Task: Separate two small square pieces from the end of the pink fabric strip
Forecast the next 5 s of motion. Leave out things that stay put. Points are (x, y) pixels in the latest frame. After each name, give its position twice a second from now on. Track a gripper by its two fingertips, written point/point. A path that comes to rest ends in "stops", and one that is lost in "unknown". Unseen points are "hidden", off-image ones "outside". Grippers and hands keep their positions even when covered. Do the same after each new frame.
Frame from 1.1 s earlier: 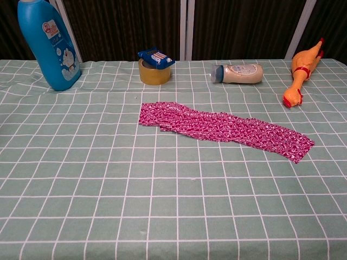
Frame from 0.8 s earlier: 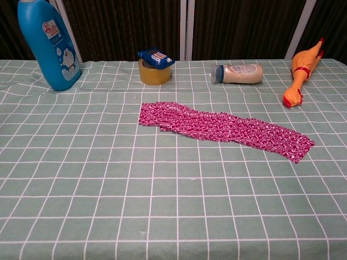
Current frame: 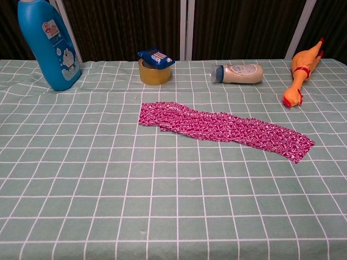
pink patterned square piece: (294, 147) (294, 147) (294, 147) (294, 147) (293, 149) (287, 161) (269, 176) (260, 184) (258, 187) stops
pink patterned square piece: (289, 145) (289, 145) (289, 145) (289, 145) (289, 145) (289, 145) (289, 145) (289, 145) (290, 145) (292, 147) (314, 158)
right gripper: outside outside (333, 118)/(335, 119) (311, 137)/(312, 139) (300, 145)/(301, 147) (292, 158)/(293, 160) (274, 174)/(276, 176) (282, 155)/(284, 157) (289, 144)/(291, 146) (290, 144)/(292, 145) (310, 155)/(312, 157)

